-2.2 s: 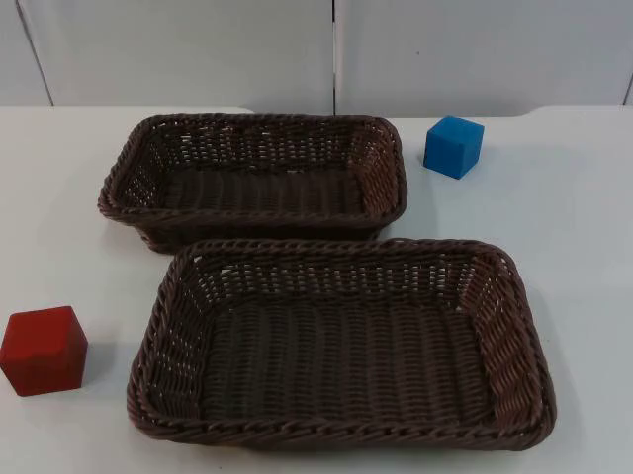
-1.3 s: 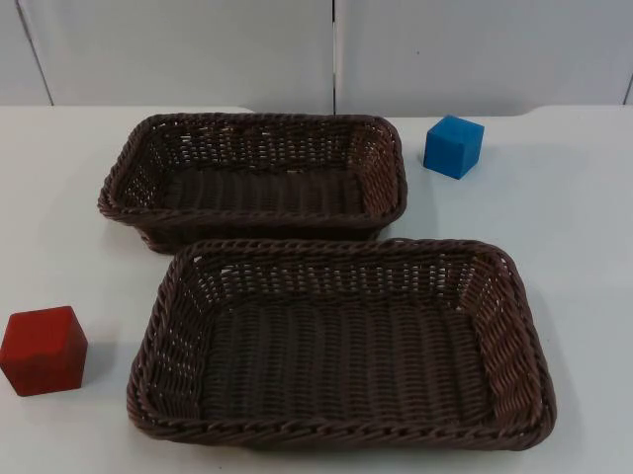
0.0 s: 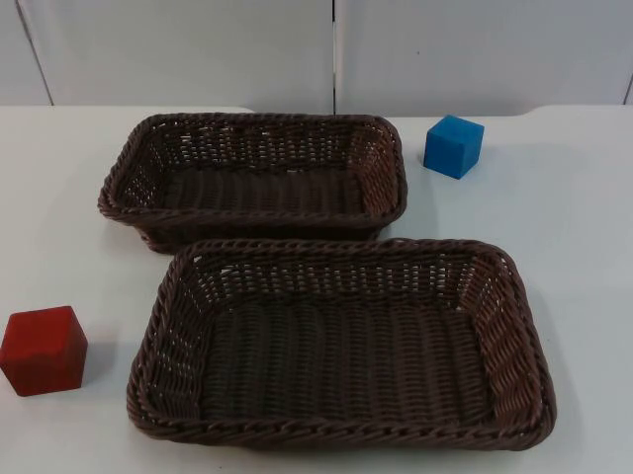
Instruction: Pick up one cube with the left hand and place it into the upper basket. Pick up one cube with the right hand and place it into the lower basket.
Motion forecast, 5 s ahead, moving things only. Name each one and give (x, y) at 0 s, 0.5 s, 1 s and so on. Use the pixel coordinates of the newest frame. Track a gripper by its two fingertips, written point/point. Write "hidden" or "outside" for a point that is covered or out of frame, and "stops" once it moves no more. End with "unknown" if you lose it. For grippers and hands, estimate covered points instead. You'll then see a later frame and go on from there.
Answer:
red cube: (44, 352) (44, 352) (44, 352) (44, 352) (44, 352) (44, 352) (44, 352) (44, 352) (45, 352) (33, 297) (20, 206)
left gripper: outside (48, 165)/(0, 158) (84, 182)/(8, 172) (127, 211)/(17, 197) (111, 237)/(2, 224) (104, 278)/(0, 265) (100, 314)/(0, 301) (106, 352)/(0, 340) (95, 371)/(9, 354) (69, 316)/(6, 298) (52, 222)/(0, 208)

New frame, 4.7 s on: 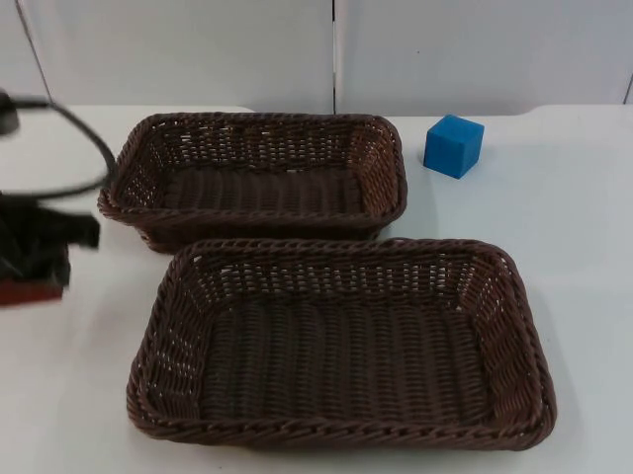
red cube: (25, 261) (17, 170) (15, 105) (19, 78) (33, 56) (90, 28) (149, 48) (209, 79) (268, 111) (269, 179) (271, 180)
left gripper: (59, 278)/(0, 262) (46, 185)/(0, 172) (42, 119)/(0, 109) (50, 90)/(0, 84) (66, 67)/(9, 63) (121, 36)/(56, 34) (178, 57)/(114, 52) (235, 91)/(176, 83) (293, 124)/(237, 114) (291, 192)/(238, 181) (305, 197)/(226, 181)

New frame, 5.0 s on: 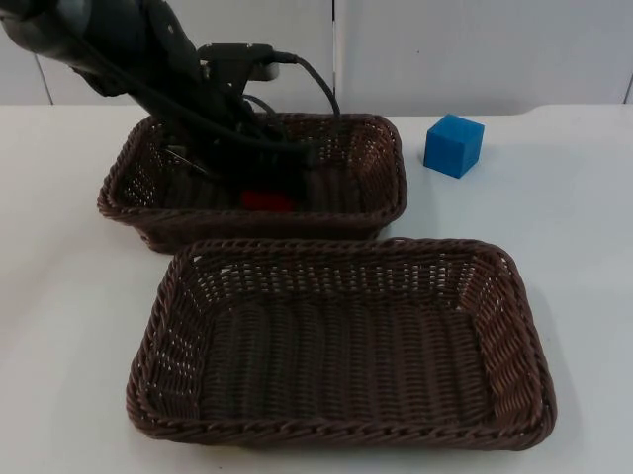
left gripper: (305, 197)/(226, 181) (318, 102)/(226, 96) (318, 14)/(217, 13) outside outside outside outside outside (2, 114)/(0, 109) stops

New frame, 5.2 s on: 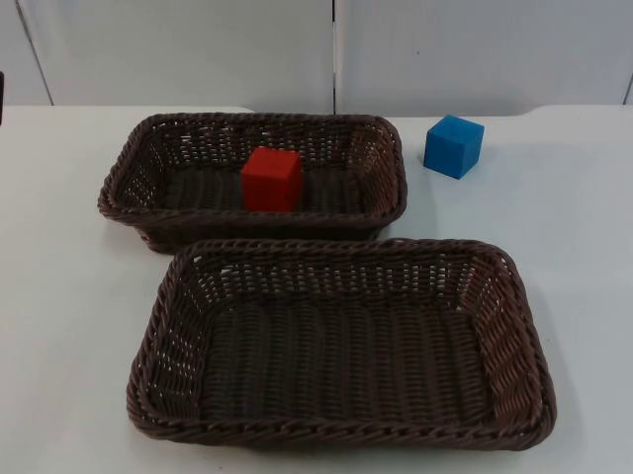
blue cube: (454, 146) (454, 146) (454, 146) (454, 146) (454, 146) (454, 146) (454, 146) (454, 146) (454, 146) (454, 145) (480, 72)
right gripper: outside outside outside outside outside outside (473, 138)/(508, 110) (443, 156)/(479, 129) (432, 165)/(467, 138) (443, 157)/(466, 139) (469, 84)/(493, 65)

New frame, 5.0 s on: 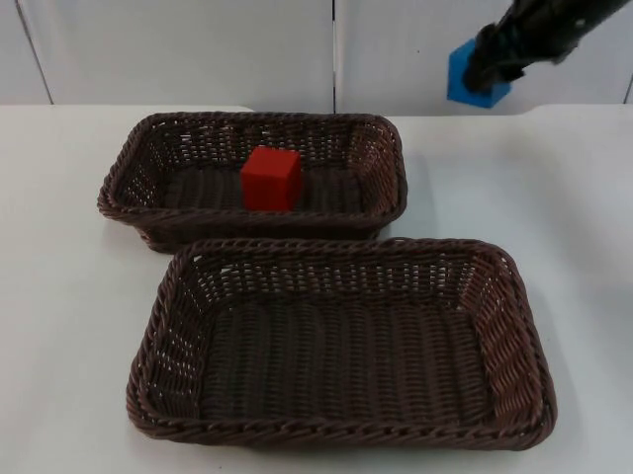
blue cube: (480, 72) (548, 56) (604, 48) (625, 71) (599, 115) (525, 145) (451, 174) (398, 212) (360, 255) (347, 305) (349, 339)
right gripper: (469, 84)/(493, 65) (533, 64)/(557, 45) (596, 54)/(612, 35) (628, 54)/(631, 35) outside outside (439, 197)/(459, 163) (391, 240)/(411, 201) (356, 281)/(374, 242) (346, 338)/(362, 294) (346, 373)/(362, 329)

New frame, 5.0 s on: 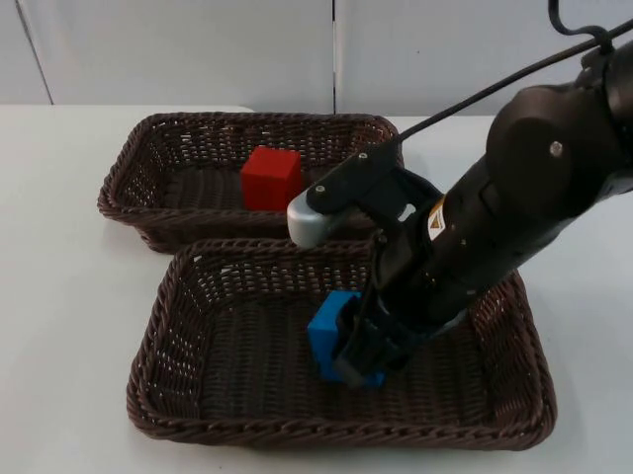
blue cube: (349, 339) (362, 349) (370, 354) stops
right gripper: (346, 373)/(362, 329) (344, 379)/(367, 320) (342, 316)/(369, 252) (342, 237)/(370, 178) (342, 178)/(372, 122) (402, 74)/(435, 25) outside outside outside outside outside

